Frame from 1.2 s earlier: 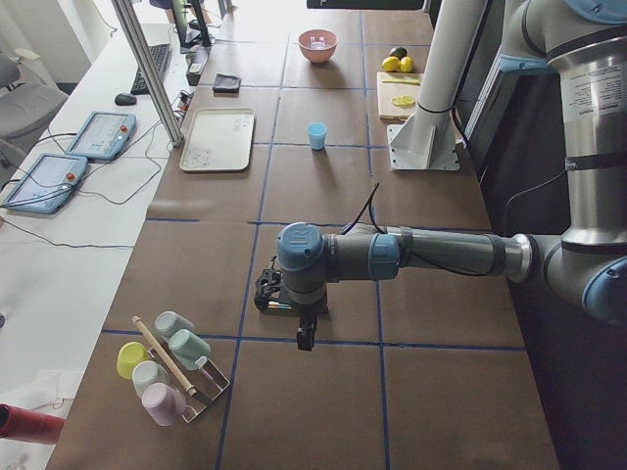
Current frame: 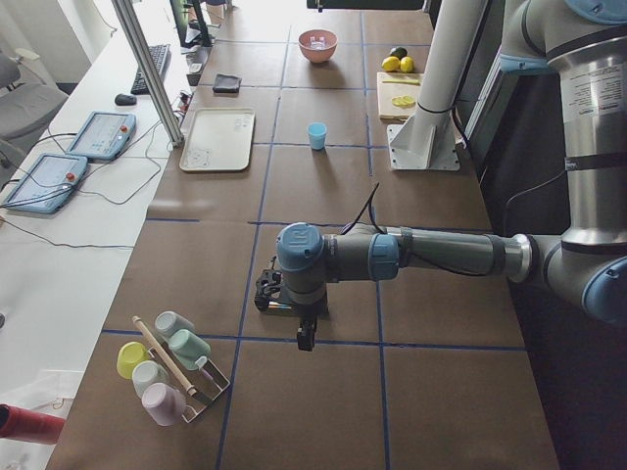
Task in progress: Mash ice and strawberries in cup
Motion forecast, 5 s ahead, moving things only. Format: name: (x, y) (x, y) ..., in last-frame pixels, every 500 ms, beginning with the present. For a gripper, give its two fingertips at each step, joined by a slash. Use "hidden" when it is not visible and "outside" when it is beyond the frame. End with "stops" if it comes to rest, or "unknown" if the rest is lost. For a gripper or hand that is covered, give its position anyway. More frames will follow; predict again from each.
robot's right gripper: (318, 18)/(316, 10) (319, 31)/(316, 23) (321, 41)/(318, 31) (323, 46)/(319, 36) (324, 48)/(320, 39) (323, 48)/(321, 43) (322, 47)/(321, 44) (319, 42)/(318, 39) (312, 38)/(311, 35) (309, 67)/(308, 64) (314, 99)/(314, 96)

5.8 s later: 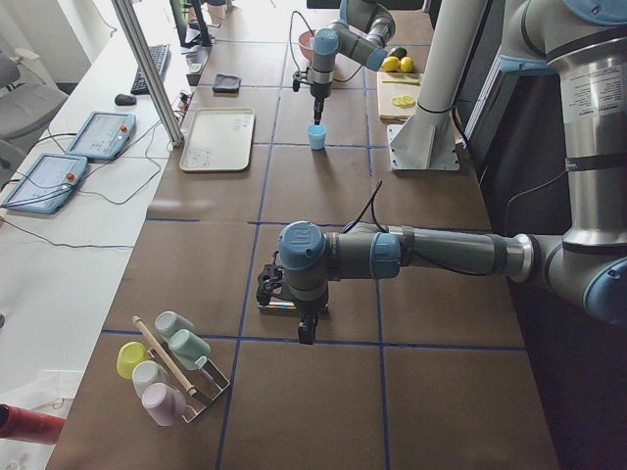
robot's right gripper: (317, 127)/(317, 123) (317, 131)/(319, 117) (315, 127)/(316, 113) (301, 96)/(302, 83) (298, 61)/(297, 51) (308, 47)/(307, 39) (316, 46)/(315, 39) (316, 50)/(316, 44) stops

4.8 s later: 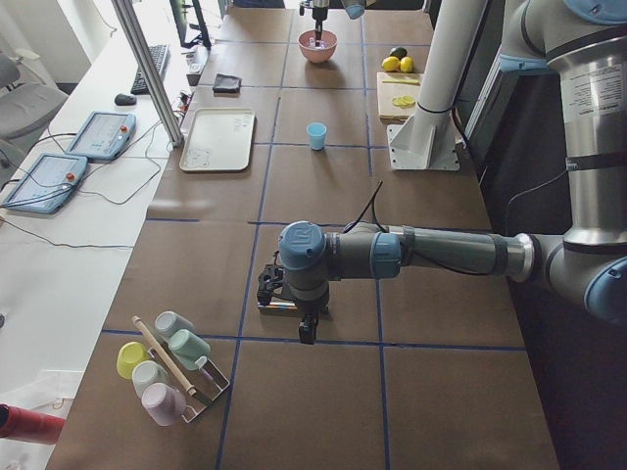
robot's right gripper: (316, 50)/(316, 48) (314, 45)/(314, 44) (304, 42)/(304, 40) (302, 74)/(302, 71) (309, 109)/(309, 105) (314, 128)/(314, 125) (317, 133)/(318, 127) (315, 133)/(318, 119) (306, 108)/(308, 95) (307, 74)/(304, 61) (314, 54)/(309, 43)

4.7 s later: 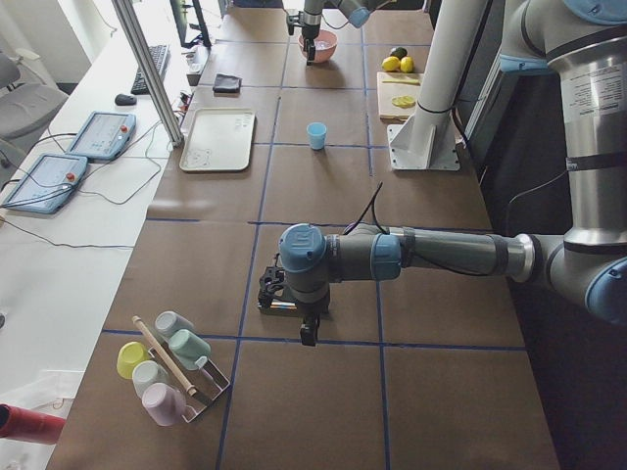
robot's right gripper: (309, 64)/(305, 51) (317, 46)/(311, 35) (318, 44)/(310, 33) (313, 48)/(307, 38) (314, 49)/(308, 40) (313, 48)/(310, 43) (312, 45)/(311, 43) (305, 37)/(304, 34) (301, 59)/(300, 56) (302, 92)/(302, 89) (312, 120)/(312, 116)

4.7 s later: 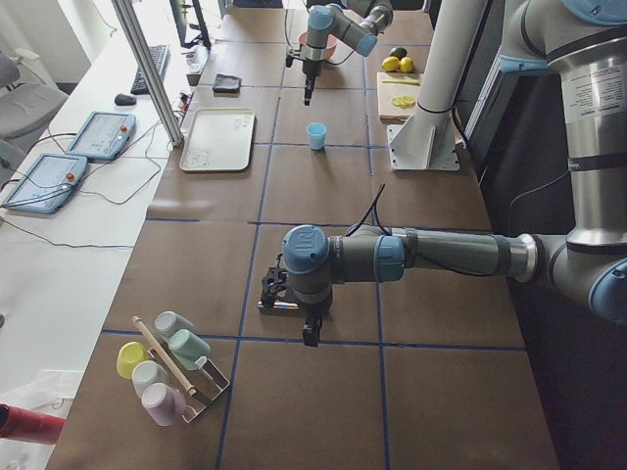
robot's left gripper: (316, 340)/(323, 305) (316, 340)/(322, 305) (316, 339)/(322, 304) (316, 339)/(322, 304) (312, 335)/(319, 301) (297, 323)/(306, 290) (268, 311)/(280, 279) (253, 294)/(265, 262) (261, 278)/(271, 248) (281, 244)/(287, 218) (295, 250)/(299, 227)
robot's right gripper: (305, 106)/(306, 103) (315, 125)/(315, 121) (317, 128)/(318, 124) (317, 130)/(319, 118) (302, 112)/(306, 101) (284, 68)/(284, 57) (283, 37)/(279, 27) (300, 12)/(294, 3) (321, 9)/outside (326, 8)/outside (326, 8)/outside

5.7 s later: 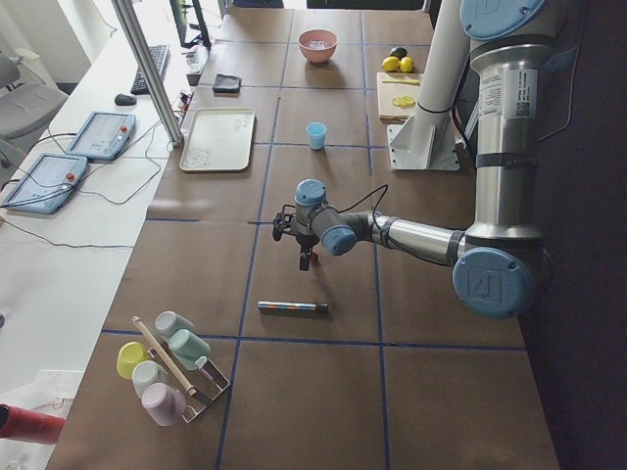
red strawberry: (313, 258) (313, 258) (313, 256) (311, 228) (308, 201) (306, 174) (313, 134) (316, 121) hidden hidden hidden
robot's left gripper: (305, 269)/(308, 247) (310, 270)/(314, 248) (311, 266)/(314, 251) (312, 248)/(314, 241) (306, 197)/(308, 190) (311, 156)/(312, 149) (313, 130)/(312, 125) (314, 122)/(313, 117) (315, 124)/(314, 113) (312, 133)/(313, 118) (296, 167)/(304, 150)

